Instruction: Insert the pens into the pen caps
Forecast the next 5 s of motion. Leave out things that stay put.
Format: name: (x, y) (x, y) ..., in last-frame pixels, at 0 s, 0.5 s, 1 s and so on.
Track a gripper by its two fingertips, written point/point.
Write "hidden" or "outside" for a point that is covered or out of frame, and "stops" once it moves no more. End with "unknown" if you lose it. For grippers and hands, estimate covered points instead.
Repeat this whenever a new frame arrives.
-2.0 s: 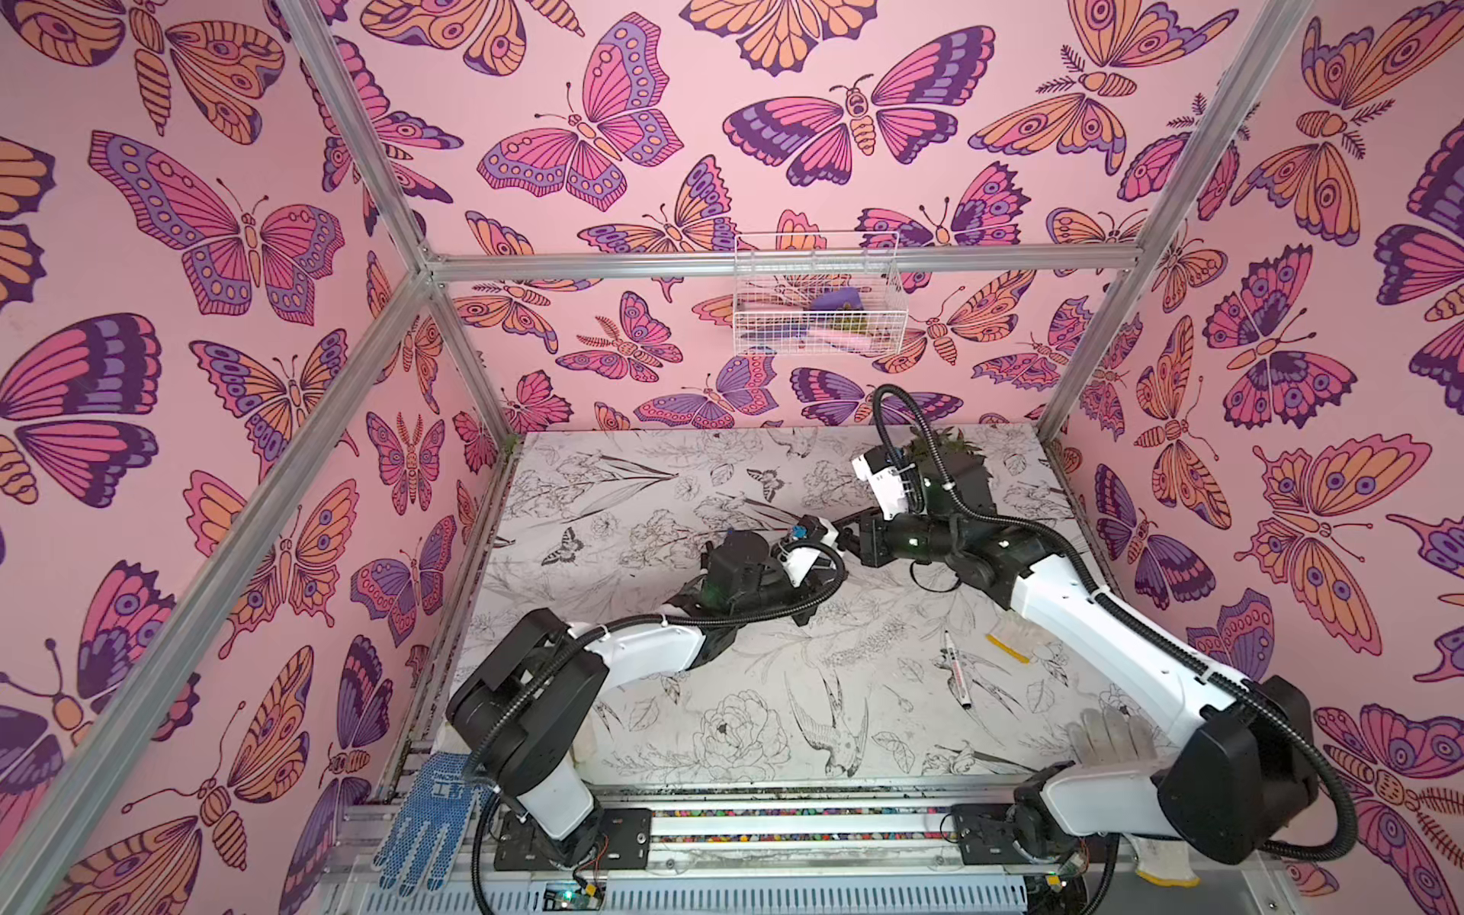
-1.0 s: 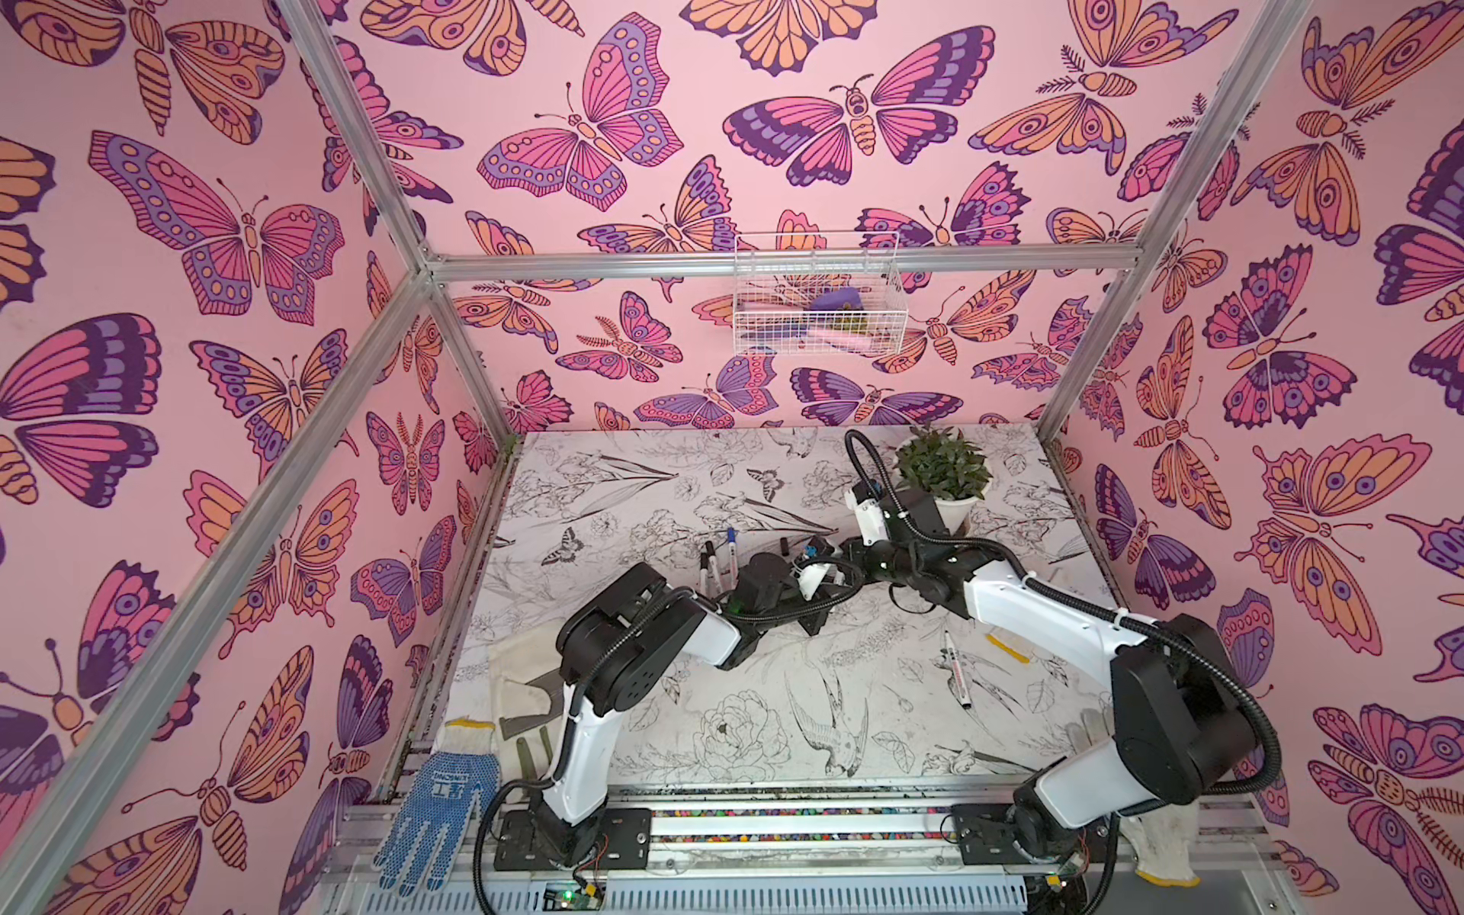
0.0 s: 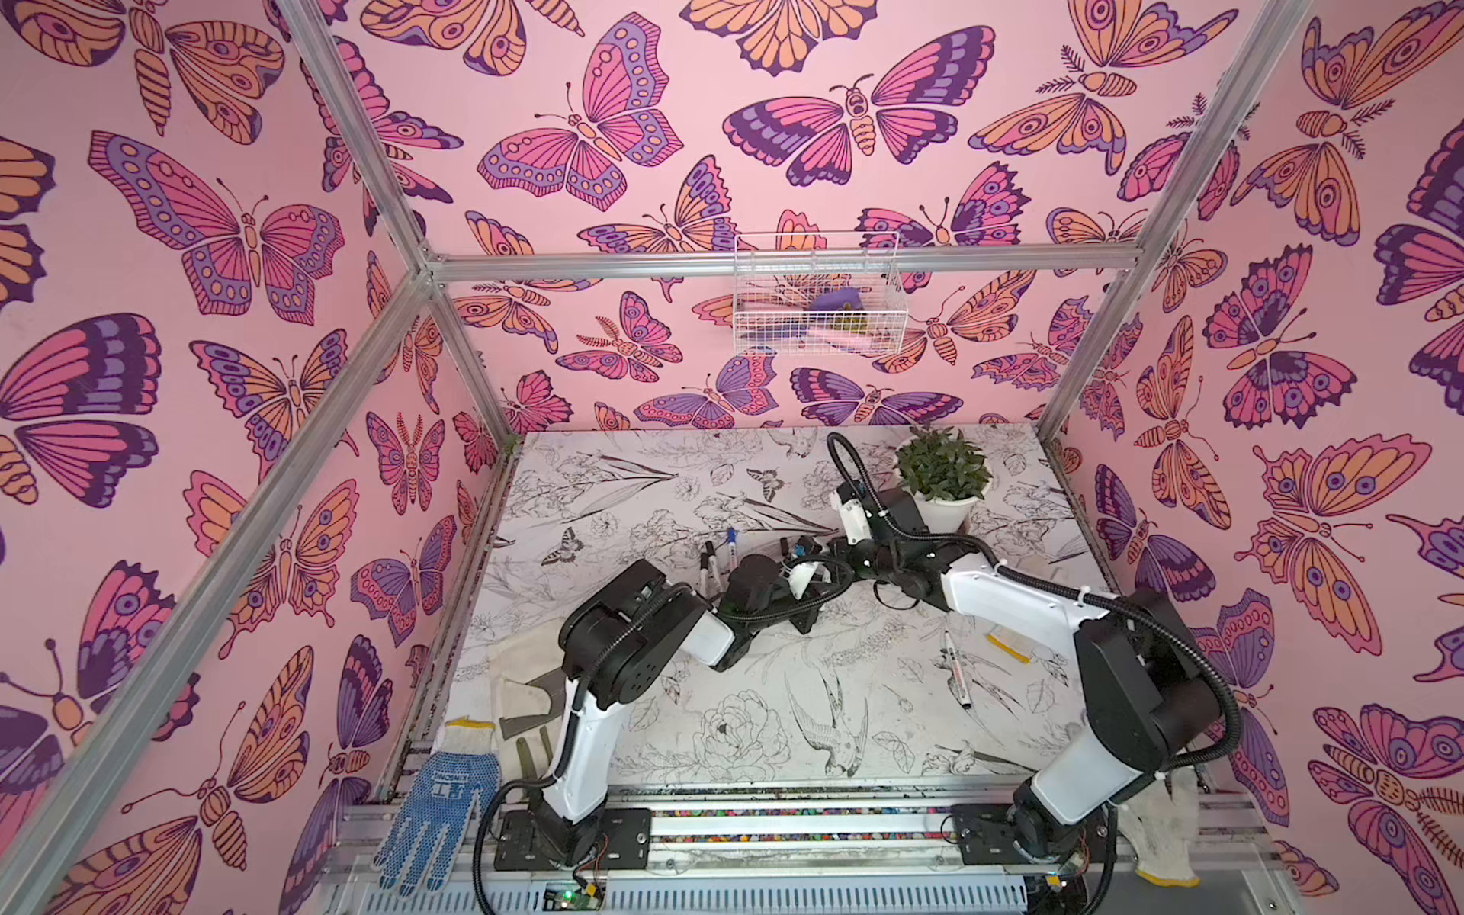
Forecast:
white marker pen: (821, 586) (817, 583) (819, 572) (818, 588) (817, 604) (829, 589) (841, 574) (823, 566) (760, 567) (695, 567) (685, 589)
black pen cap: hidden hidden (826, 549) (827, 558) (828, 567) (839, 555) (849, 543) (831, 533) (768, 528) (695, 530) hidden
left gripper: (817, 590)/(826, 597) (812, 588)/(821, 595) (819, 581)/(828, 588) (820, 588)/(829, 596) (821, 595)/(830, 604) (834, 590)/(844, 599) (848, 586)/(859, 595) (830, 580)/(841, 588) (765, 573)/(776, 578) (694, 575)/(706, 579) (681, 593)/(694, 596)
right gripper: (828, 547)/(830, 560) (823, 544)/(826, 558) (823, 544)/(826, 556) (823, 551)/(827, 563) (823, 558)/(828, 570) (834, 548)/(839, 561) (845, 537)/(849, 552) (855, 529)/(860, 546) (865, 525)/(872, 543) stops

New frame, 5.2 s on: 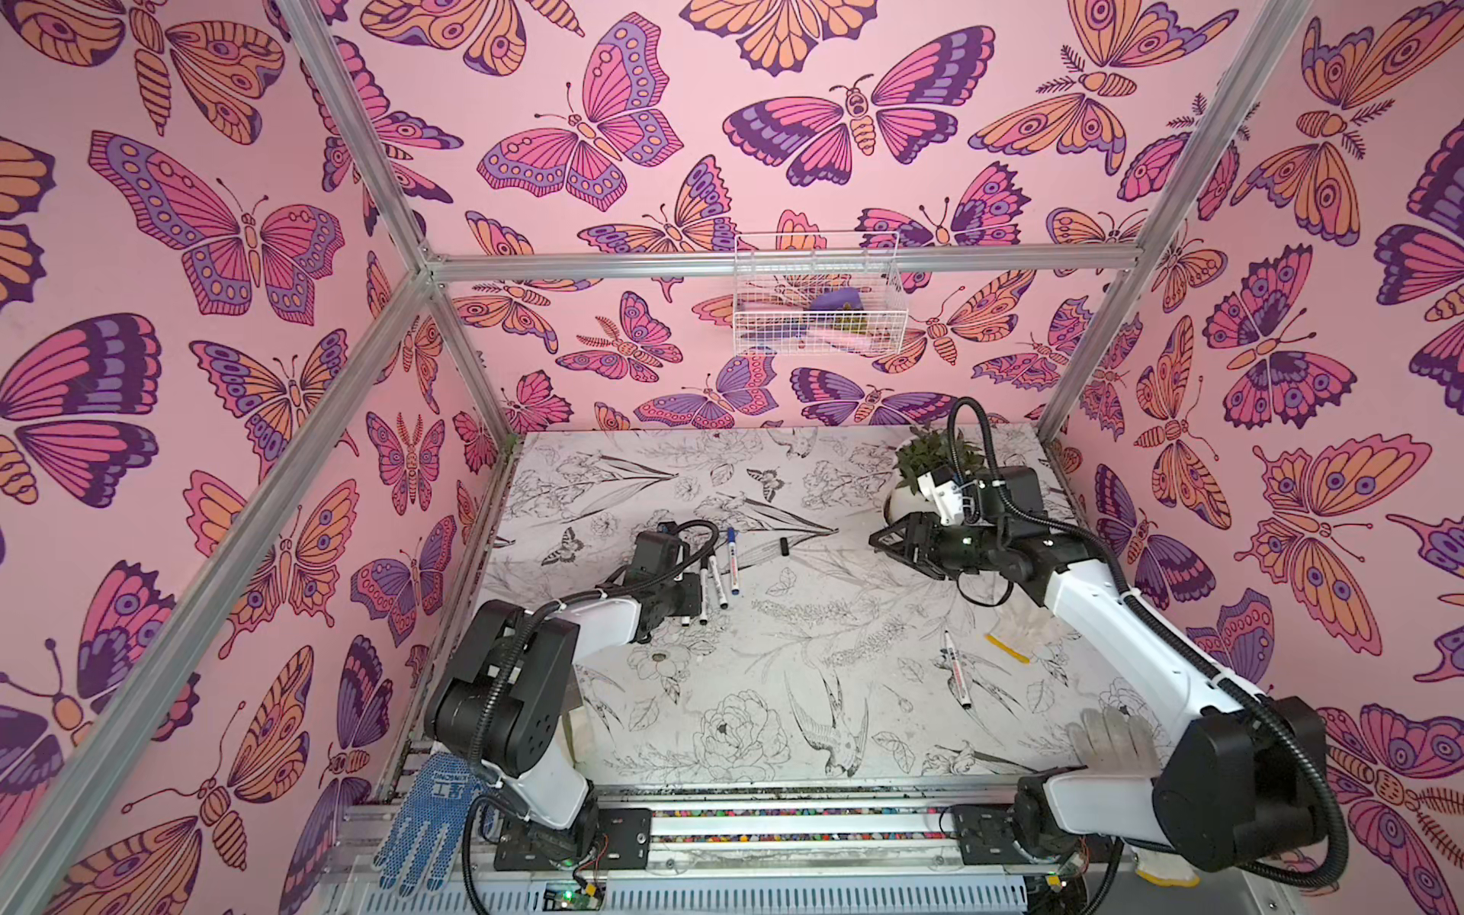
white marker pen: (956, 675) (956, 675) (956, 675) (935, 644) (906, 611) (876, 582) (846, 553) (786, 548) (745, 547) stops
left gripper: (682, 602)/(695, 604) (691, 571)/(711, 571) (713, 561)/(732, 563) (766, 560)/(778, 570) (799, 561)/(808, 575) (815, 563)/(825, 577) (832, 565)/(841, 578) (784, 568)/(793, 577) (743, 571)/(754, 576) (735, 572)/(746, 576) (747, 574)/(758, 579)
right gripper: (872, 535)/(878, 551) (923, 613)/(937, 628) (941, 651)/(958, 659) (929, 628)/(941, 636) (903, 599)/(912, 608) (872, 575)/(880, 586) (841, 551)/(848, 563) (822, 533)/(831, 552) (797, 535)/(810, 546) (773, 546)/(790, 549) (787, 537)/(798, 541)

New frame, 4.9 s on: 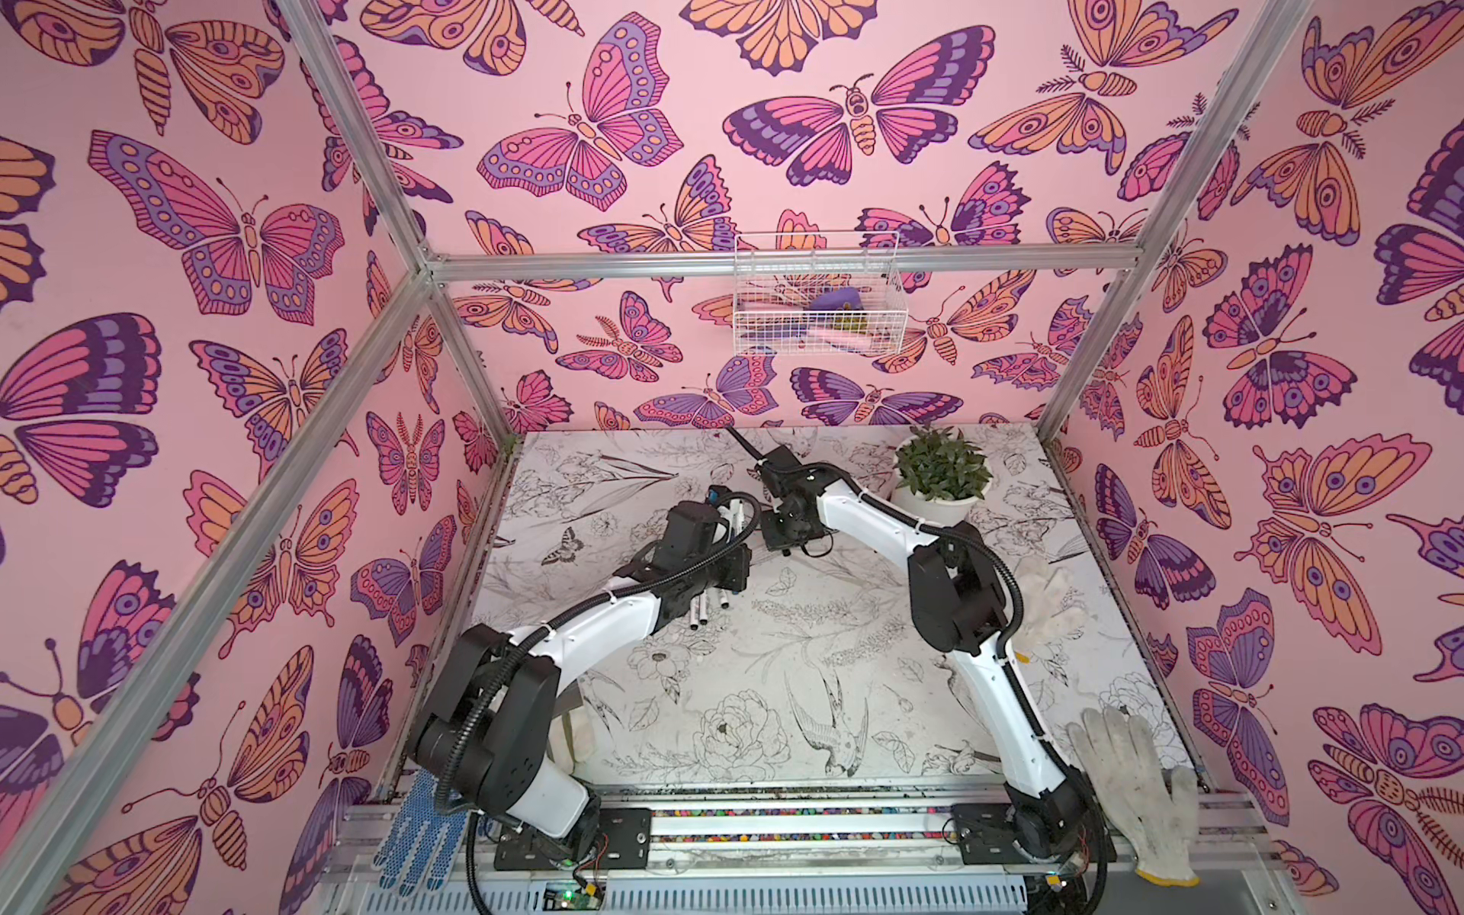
white marker pen: (741, 544) (785, 565) (813, 569) stops
black pen cap: (780, 544) (853, 515) (839, 518) (834, 516) (831, 520) (828, 518) (824, 515) (825, 518) stops
left gripper: (737, 572)/(748, 576) (787, 581)/(796, 588) (811, 586)/(820, 592) stops
right gripper: (771, 544)/(785, 547) (851, 506)/(853, 519) (837, 509)/(839, 520) (832, 506)/(834, 517) (829, 509)/(831, 520) (827, 506)/(828, 518) (824, 504)/(824, 515) (823, 507)/(825, 518) stops

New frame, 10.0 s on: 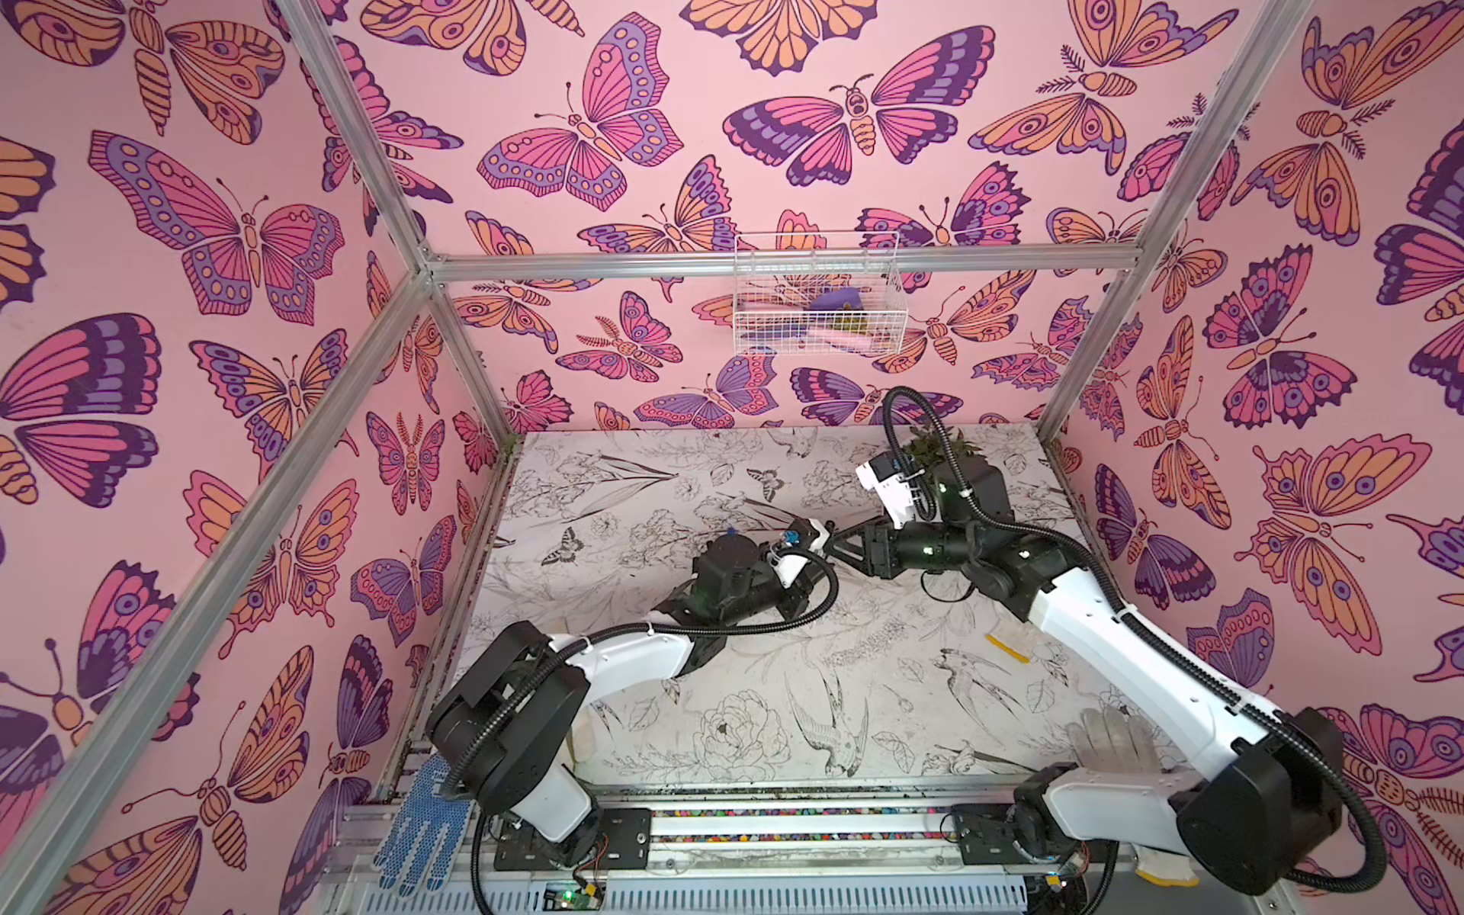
white marker pen: (814, 560) (828, 570) (826, 570) (823, 572) (820, 575) (818, 588) (813, 595) (804, 590) (799, 592) (801, 603) (804, 607)
black pen cap: (828, 535) (835, 526) (830, 531) (833, 538) (833, 545) (833, 559) (826, 566) (813, 560) (806, 560) (813, 573) (824, 582)
left gripper: (810, 572)/(819, 579) (826, 586)/(837, 592) (826, 586)/(837, 592) (823, 588)/(835, 595) (816, 590)/(826, 597) (814, 599)/(823, 605) (811, 604)/(820, 611) (804, 599)/(813, 606) (796, 602)/(806, 609) (798, 620)/(809, 627) (795, 618)/(804, 627)
right gripper: (828, 535)/(830, 549) (828, 517)/(830, 528) (826, 524)/(828, 535) (830, 531)/(833, 542) (830, 536)/(833, 548) (830, 552)/(833, 563) (824, 560)/(826, 572) (809, 555)/(813, 567) (802, 553)/(806, 565) (811, 566)/(816, 578) (820, 579)/(825, 590)

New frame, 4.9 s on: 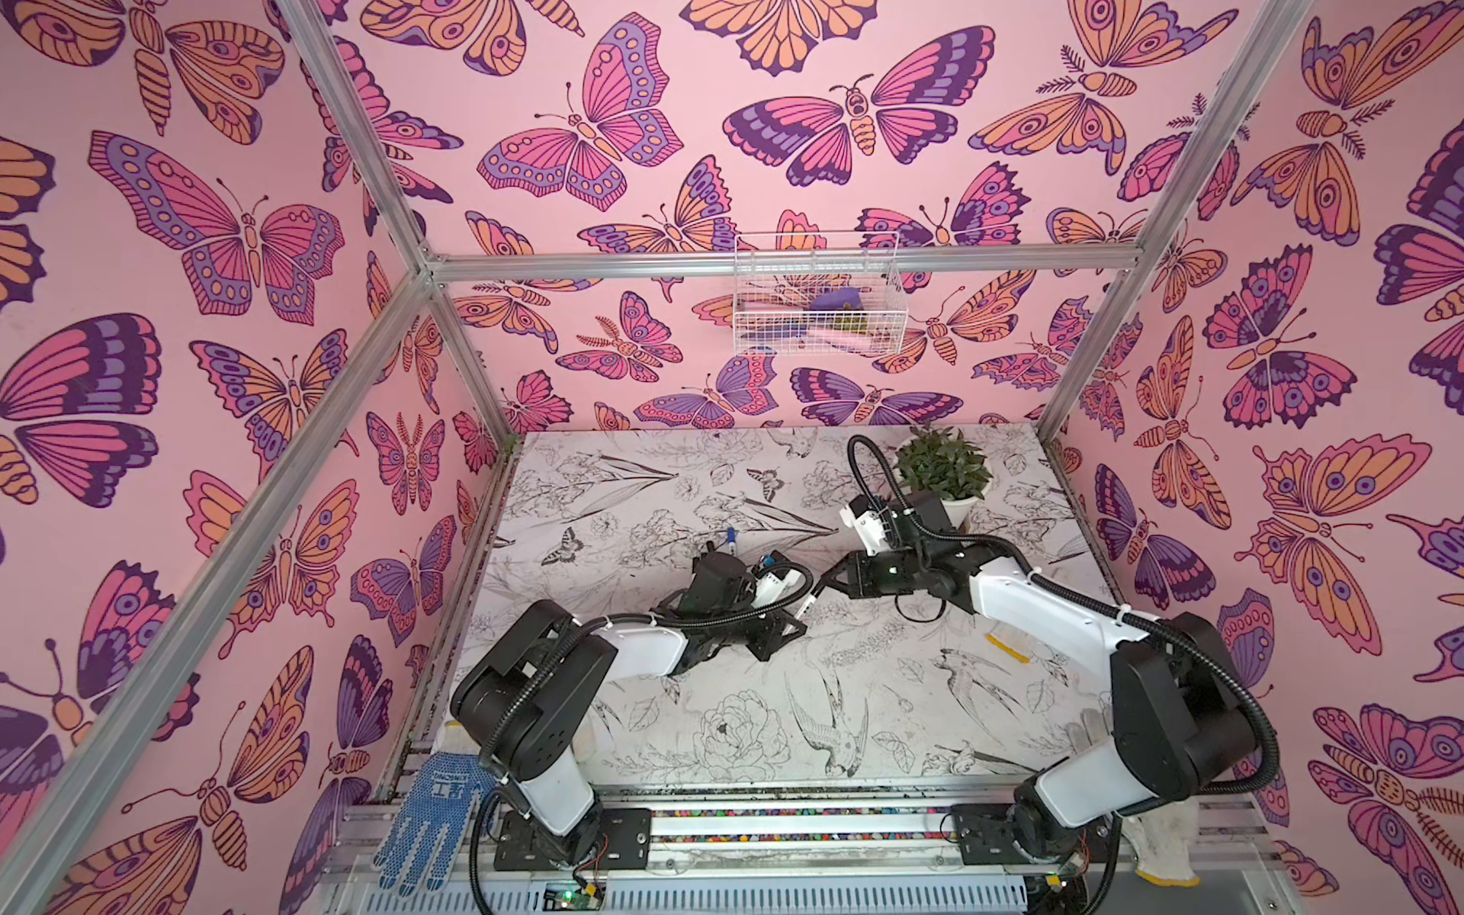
white marker pen: (803, 611) (813, 585) (825, 571) (802, 572) (707, 570) (670, 584) (681, 596) stops
black pen cap: (821, 583) (839, 570) (853, 562) (828, 560) (722, 549) (679, 556) (690, 566) stops
left gripper: (794, 622)/(803, 631) (800, 590)/(808, 599) (810, 574)/(817, 583) (788, 575)/(795, 584) (700, 575)/(709, 581) (664, 589)/(677, 594) (654, 594)/(671, 599) (623, 586)/(646, 590) (592, 578)/(620, 581) (575, 576)/(626, 581) (566, 571)/(635, 574)
right gripper: (819, 574)/(823, 586) (829, 608)/(837, 618) (838, 608)/(846, 619) (853, 569)/(860, 581) (857, 553)/(864, 565) (856, 561)/(862, 573) (879, 568)/(889, 576) (917, 574)/(934, 576) (955, 580)/(979, 576) (961, 561)/(1005, 560) (957, 556)/(1009, 556)

